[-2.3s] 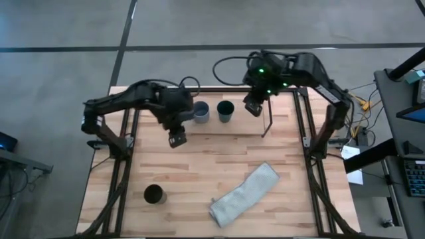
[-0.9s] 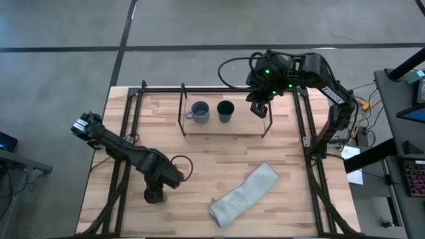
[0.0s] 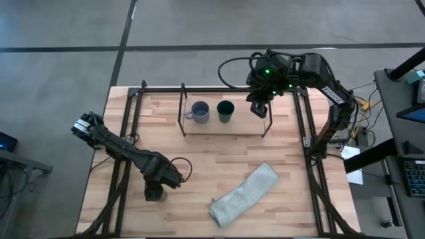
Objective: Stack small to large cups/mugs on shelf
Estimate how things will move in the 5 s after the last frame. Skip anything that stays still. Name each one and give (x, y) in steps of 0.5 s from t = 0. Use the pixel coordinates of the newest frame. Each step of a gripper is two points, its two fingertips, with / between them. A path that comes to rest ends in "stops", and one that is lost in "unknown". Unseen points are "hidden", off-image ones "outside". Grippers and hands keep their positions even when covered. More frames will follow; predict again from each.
tall black cup: (155, 195) (157, 187) (175, 164) (194, 152) (197, 152) (200, 153) (201, 154) (202, 154) (202, 152) (200, 149) (198, 147)
robot's left gripper: (154, 183)/(154, 186) (158, 180)/(158, 180) (180, 153)/(180, 153) (193, 142)/(193, 142) (194, 141)/(194, 141) (197, 142)/(197, 142) (202, 138)/(202, 141) (206, 139)/(205, 142) (205, 139)/(205, 142) (194, 145)/(195, 147) (192, 145)/(193, 147)
robot's right gripper: (247, 100)/(248, 99) (247, 100)/(248, 99) (247, 100)/(248, 99) (247, 100)/(248, 99) (247, 100)/(247, 99) (247, 100)/(247, 99) (247, 100)/(247, 99) (247, 100)/(247, 98) (246, 102)/(247, 101) (237, 122)/(238, 121) (224, 136)/(224, 136)

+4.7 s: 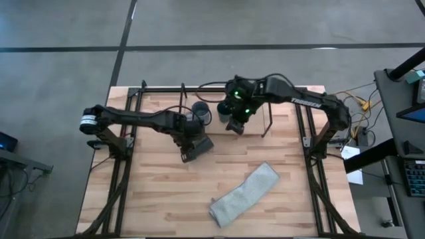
tall black cup: (199, 148) (198, 146) (197, 145) (197, 145) (198, 145) (198, 144) (199, 144) (199, 143) (200, 142) (202, 141) (207, 140)
robot's left gripper: (192, 146)/(193, 149) (191, 144)/(192, 147) (195, 144)/(196, 146) (198, 146)/(199, 148) (200, 150)/(201, 153) (200, 149)/(200, 152) (195, 146)/(196, 148) stops
robot's right gripper: (227, 129)/(227, 128) (219, 140)/(220, 139) (217, 139)/(218, 139) (215, 138)/(215, 138) (215, 140)/(215, 139) (212, 142)/(214, 140) (208, 143)/(211, 141) (203, 142)/(206, 140) (201, 142)/(202, 141) (201, 145)/(201, 145) (205, 149)/(205, 149)

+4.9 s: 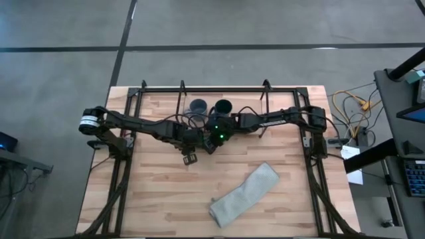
tall black cup: (206, 141) (214, 135) (218, 131) (224, 128) (233, 125) (239, 120) (246, 111) (249, 107) stops
robot's left gripper: (194, 146)/(195, 149) (192, 147)/(193, 149) (191, 144)/(191, 146) (189, 143)/(190, 146) (189, 143)/(190, 146) (187, 143)/(188, 146) (187, 143)/(188, 146) (187, 143)/(188, 146) (187, 143)/(188, 145) (200, 139)/(201, 142) (219, 122)/(220, 125)
robot's right gripper: (204, 149)/(204, 149) (214, 142)/(214, 142) (216, 138)/(216, 138) (234, 137)/(234, 137) (238, 134)/(238, 134) (247, 129)/(247, 129) (254, 118)/(254, 118) (258, 113)/(258, 113) (259, 112)/(259, 112) (257, 113)/(257, 113) (254, 116)/(254, 116)

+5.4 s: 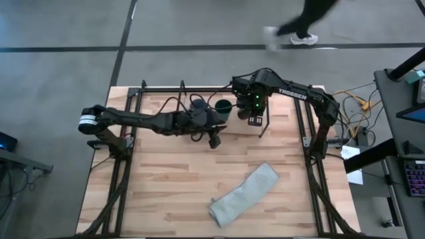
robot's left gripper: (226, 121)/(227, 124) (227, 121)/(228, 124) (227, 121)/(228, 124) (227, 121)/(228, 124) (227, 120)/(228, 123) (225, 117)/(226, 120) (207, 100)/(208, 103) (180, 94)/(181, 97) (159, 93)/(159, 96) (152, 103)/(153, 106) (148, 108)/(149, 110)
robot's right gripper: (255, 115)/(255, 115) (257, 115)/(257, 115) (256, 115)/(257, 114) (251, 114)/(252, 112) (251, 113)/(251, 112) (247, 105)/(248, 103) (244, 89)/(245, 88) (253, 94)/(253, 92) (263, 102)/(264, 100) (258, 105)/(259, 104) (261, 109)/(261, 108)

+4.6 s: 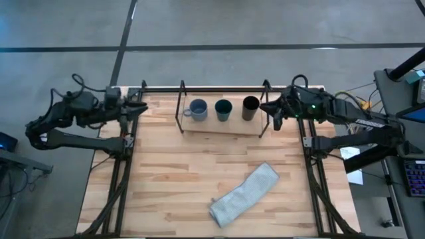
robot's left gripper: (151, 103)/(152, 106) (149, 109)/(150, 111) (148, 113)/(149, 115) (149, 113)/(149, 116) (149, 114)/(150, 116) (152, 117)/(152, 119) (158, 122)/(159, 124) (164, 124)/(165, 126) (166, 126)/(166, 128) (167, 127)/(167, 130) (169, 129)/(169, 131)
robot's right gripper: (259, 106)/(260, 105) (261, 109)/(261, 108) (267, 109)/(267, 108) (271, 111)/(272, 110) (271, 116)/(271, 115) (275, 117)/(275, 116) (275, 119)/(275, 118) (273, 119)/(273, 118) (269, 124)/(269, 123) (267, 127)/(268, 126) (264, 135)/(264, 134)

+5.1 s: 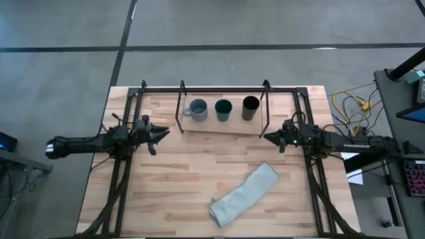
robot's right gripper: (263, 136)/(264, 135) (263, 137)/(263, 136) (263, 137)/(263, 136) (267, 132)/(267, 131) (270, 130)/(269, 129) stops

